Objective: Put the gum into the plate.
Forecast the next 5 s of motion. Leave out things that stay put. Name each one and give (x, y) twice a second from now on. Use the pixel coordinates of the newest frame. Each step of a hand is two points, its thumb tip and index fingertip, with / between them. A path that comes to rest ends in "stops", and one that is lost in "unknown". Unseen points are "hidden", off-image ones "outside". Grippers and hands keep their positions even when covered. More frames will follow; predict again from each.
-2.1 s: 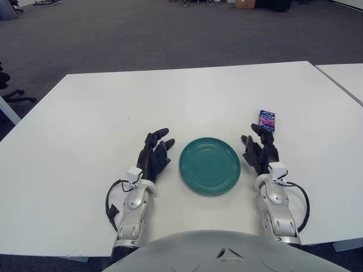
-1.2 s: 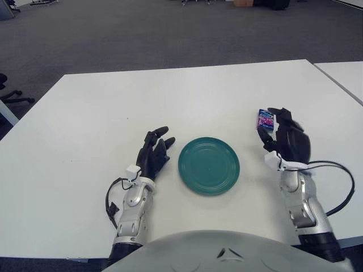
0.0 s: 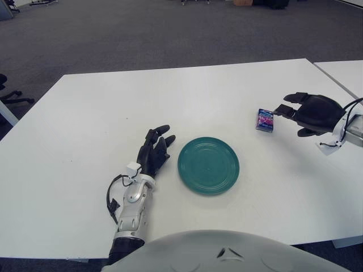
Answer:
left robot hand: (175, 137)/(169, 126) (175, 136)/(169, 126) (175, 136)/(170, 126) (175, 136)/(170, 127) (175, 137)/(169, 129) (174, 139)/(167, 130) (173, 140)/(165, 132) (172, 143)/(163, 134) (169, 145)/(161, 137) (168, 147)/(159, 138) (167, 148)/(158, 139)
right robot hand: (298, 134)/(273, 113) (300, 133)/(272, 113) (297, 131)/(268, 113) (288, 129)/(260, 112) (282, 130)/(255, 115) (275, 132)/(249, 119) (272, 135)/(246, 123) (274, 138)/(247, 129) (273, 139)/(246, 129) (270, 138)/(246, 128) (266, 137)/(246, 126)

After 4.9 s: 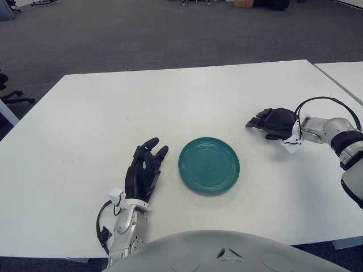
blue and pink gum pack: hidden hidden hidden hidden (273, 121) (273, 121) (275, 121) (277, 121) (280, 122) (286, 122) (296, 121)
left robot hand: (167, 147)/(158, 139) (165, 148)/(156, 140) (161, 151)/(151, 142) (159, 152)/(150, 143) (159, 151)/(150, 142) (160, 149)/(151, 140) (160, 146)/(151, 137) (159, 145)/(150, 136) (156, 144)/(146, 135) (154, 144)/(144, 135) (153, 143)/(143, 134)
right robot hand: (266, 137)/(246, 126) (264, 135)/(246, 125) (264, 135)/(247, 125) (264, 135)/(247, 125) (267, 134)/(250, 122) (269, 136)/(251, 121) (272, 140)/(254, 120) (276, 142)/(257, 120) (280, 146)/(260, 121) (282, 146)/(267, 119) (285, 142)/(280, 115)

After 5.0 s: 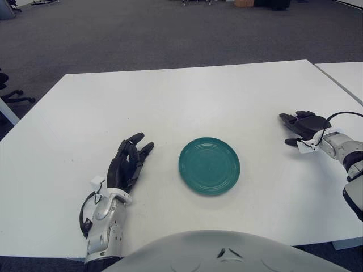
left robot hand: (153, 143)/(143, 134) (152, 141)/(141, 131) (150, 137)/(140, 128) (150, 133)/(140, 123) (151, 129)/(141, 119) (152, 125)/(142, 116) (152, 123)/(143, 114) (152, 121)/(142, 112) (151, 120)/(142, 111) (159, 122)/(150, 112) (179, 126)/(169, 114)
right robot hand: (285, 142)/(280, 115) (280, 136)/(282, 114) (273, 128)/(281, 106) (269, 117)/(280, 95) (270, 110)/(287, 89) (277, 110)/(296, 89) (289, 114)/(308, 93) (296, 122)/(312, 102) (294, 129)/(311, 109) (292, 131)/(309, 112) (292, 132)/(307, 111)

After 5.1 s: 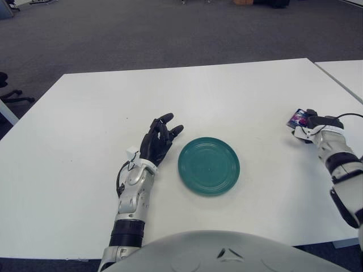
left robot hand: (183, 126)/(172, 114) (176, 126)/(167, 114) (174, 125)/(165, 114) (175, 127)/(166, 116) (174, 129)/(166, 117) (179, 136)/(171, 124) (183, 139)/(176, 127) (186, 142)/(180, 130) stops
right robot hand: (292, 133)/(307, 111) (311, 143)/(318, 120) (311, 144)/(317, 121) (311, 146)/(314, 122) (328, 146)/(327, 116) (338, 140)/(337, 110) (332, 131)/(333, 102) (327, 122)/(328, 93) (323, 118)/(323, 89) (319, 114)/(318, 85) (310, 113)/(307, 84)

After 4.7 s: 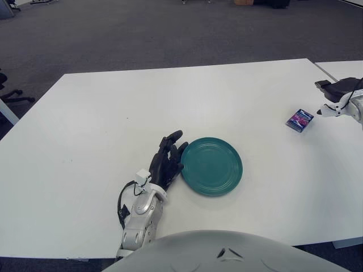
right robot hand: (317, 113)/(315, 83) (306, 113)/(302, 85) (295, 114)/(288, 86) (290, 123)/(282, 95) (284, 132)/(275, 104) (284, 139)/(275, 111) (289, 141)/(280, 113) (293, 139)/(284, 111) (296, 138)/(287, 110) (303, 138)/(293, 110) (308, 138)/(297, 109)

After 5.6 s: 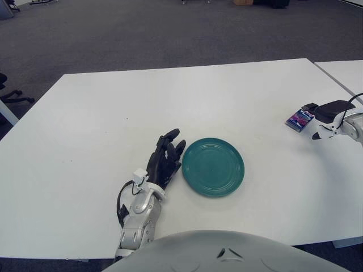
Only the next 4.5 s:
left robot hand: (184, 141)/(179, 130) (184, 141)/(179, 130) (184, 141)/(179, 130) (186, 143)/(180, 132) (188, 146)/(182, 135) (189, 148)/(183, 137) (188, 150)/(181, 139) (185, 152)/(177, 141) (182, 155)/(173, 143) (180, 156)/(171, 144)
right robot hand: (313, 138)/(302, 108) (313, 138)/(301, 107) (312, 136)/(300, 105) (312, 135)/(298, 106) (310, 135)/(296, 107) (308, 135)/(294, 108) (307, 137)/(293, 111) (307, 138)/(293, 112) stops

